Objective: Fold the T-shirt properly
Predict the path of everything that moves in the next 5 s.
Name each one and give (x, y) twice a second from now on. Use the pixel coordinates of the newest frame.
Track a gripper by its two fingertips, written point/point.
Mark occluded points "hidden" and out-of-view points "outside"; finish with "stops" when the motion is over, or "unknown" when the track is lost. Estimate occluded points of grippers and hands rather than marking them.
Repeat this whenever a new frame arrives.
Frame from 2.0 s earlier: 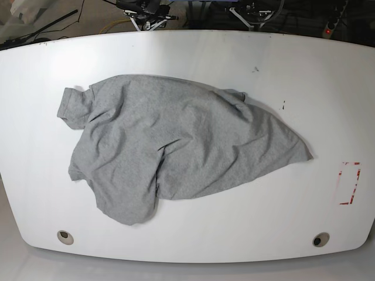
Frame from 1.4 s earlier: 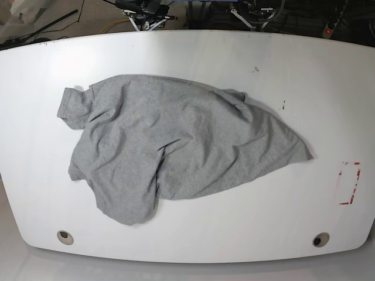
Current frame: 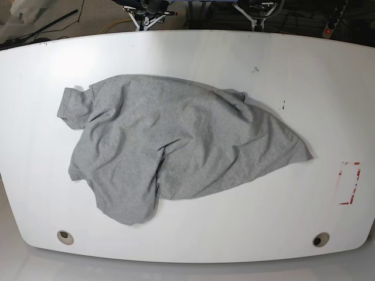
robot's left gripper: (261, 10)/(242, 9) (261, 3)/(242, 3) (267, 5)/(248, 5) (267, 5)/(247, 4) (267, 5)/(247, 4) (267, 5)/(247, 5) (267, 6)/(247, 5) (271, 6)/(251, 6) (271, 6)/(251, 6) (274, 7)/(255, 6) (275, 0)/outside
robot's right gripper: (160, 19)/(152, 18) (160, 11)/(152, 10) (159, 14)/(151, 13) (159, 19)/(151, 17) (159, 18)/(151, 17) (157, 18)/(149, 17) (157, 18)/(149, 16) (157, 17)/(149, 16) (157, 17)/(149, 16) (157, 17)/(149, 16) (157, 8)/(149, 7)

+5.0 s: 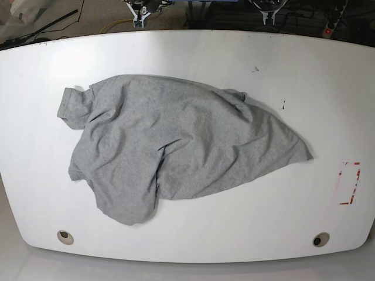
robot's left gripper: (275, 0)/outside outside (276, 1)/outside outside (312, 7)/(289, 4) (322, 18)/(296, 14) (322, 27)/(295, 23) (323, 47)/(290, 44) (311, 68)/(277, 64) (291, 85)/(257, 73) (280, 85)/(246, 71)
robot's right gripper: (157, 8)/(149, 7) (155, 8)/(147, 6) (149, 8)/(141, 7) (140, 7)/(131, 6) (131, 3)/(121, 3) (125, 4)/(114, 5) (122, 17)/(111, 18) (119, 53)/(108, 53) (123, 80)/(105, 80) (99, 108)/(80, 105) (74, 126)/(57, 122)

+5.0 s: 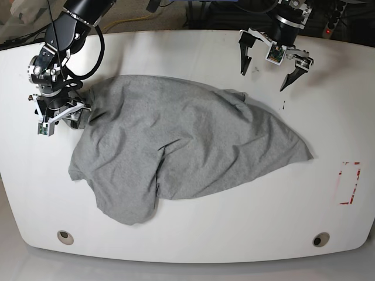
grey T-shirt: (172, 141) (172, 141) (172, 141) (173, 142) (174, 142) (180, 142) (190, 150) (176, 171) (176, 191) (154, 187) (152, 188)
robot's left gripper: (280, 85)/(246, 71) (279, 84)/(247, 70) (260, 85)/(230, 69) (255, 101)/(226, 86) (242, 104)/(223, 94) (242, 96)/(240, 95) (257, 109)/(255, 108) (291, 168)/(288, 166) (329, 229)/(326, 227) (323, 189)/(320, 187) (241, 163)/(218, 138)
robot's right gripper: (74, 126)/(57, 122) (73, 123)/(58, 118) (81, 117)/(67, 112) (75, 114)/(74, 113) (78, 114)/(77, 113) (76, 126)/(75, 125) (66, 156)/(64, 156) (75, 203)/(74, 203) (67, 256)/(66, 256) (63, 229)/(61, 229) (66, 205)/(64, 205)

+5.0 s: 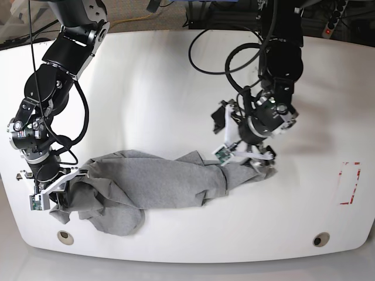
grey T-shirt: (152, 188) (152, 188) (152, 188) (151, 189) (152, 187) (156, 183) (168, 172) (180, 166) (185, 161) (188, 157) (188, 158)
robot's left gripper: (241, 163)/(218, 138) (204, 154)/(181, 133) (210, 162)/(184, 149) (203, 163)/(188, 156) (198, 159)/(198, 158) (234, 155)/(233, 155) (265, 136)/(265, 135) (281, 108)/(280, 108) (289, 109)/(276, 98) (302, 122)/(284, 112) (282, 108)/(262, 94)
robot's right gripper: (66, 205)/(64, 205) (65, 202)/(64, 202) (65, 201)/(64, 201) (65, 201)/(64, 201) (65, 201)/(64, 201) (69, 203)/(68, 202) (74, 201)/(72, 201) (75, 201)/(73, 201) (78, 199)/(77, 199) stops

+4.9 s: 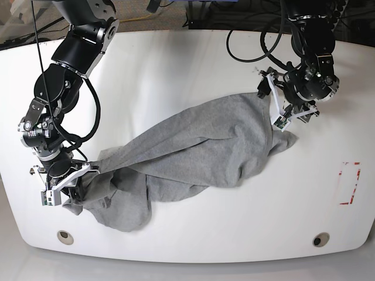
grey T-shirt: (188, 157) (188, 158) (185, 160) (175, 167) (181, 177) (200, 206) (217, 238) (216, 233) (201, 207) (190, 177) (195, 158)
robot's left gripper: (282, 113)/(261, 99) (269, 111)/(250, 97) (241, 110)/(240, 109) (269, 129)/(268, 129) (282, 194)/(281, 194) (317, 261)/(316, 261) outside outside (314, 232)/(313, 231) (310, 150)/(310, 149) (321, 112)/(320, 112)
robot's right gripper: (78, 198)/(77, 198) (79, 198)/(78, 198) (79, 198)/(78, 198) (78, 193)/(76, 193) (79, 211)/(78, 211) (75, 274)/(74, 273) outside outside (53, 235)/(52, 235) (70, 154)/(69, 154) (79, 110)/(78, 110)

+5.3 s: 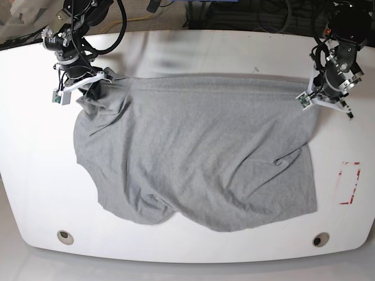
grey T-shirt: (197, 146) (211, 141) (211, 139) (210, 137) (209, 131) (207, 126) (204, 154) (201, 191) (209, 238) (234, 266) (220, 232)
robot's left gripper: (323, 100)/(323, 100) (333, 100)/(333, 99) (331, 99)/(330, 98) (331, 99)/(330, 98) (332, 104)/(331, 104) (338, 96)/(337, 95) (328, 156)/(327, 156) (352, 225)/(351, 225) outside outside outside
robot's right gripper: (94, 97)/(91, 96) (82, 90)/(66, 82) (102, 94)/(91, 85) (105, 111)/(99, 102) (107, 105)/(107, 105) (89, 87)/(89, 87) (76, 140)/(75, 140) (64, 213)/(63, 213) outside outside (37, 216)/(36, 216)

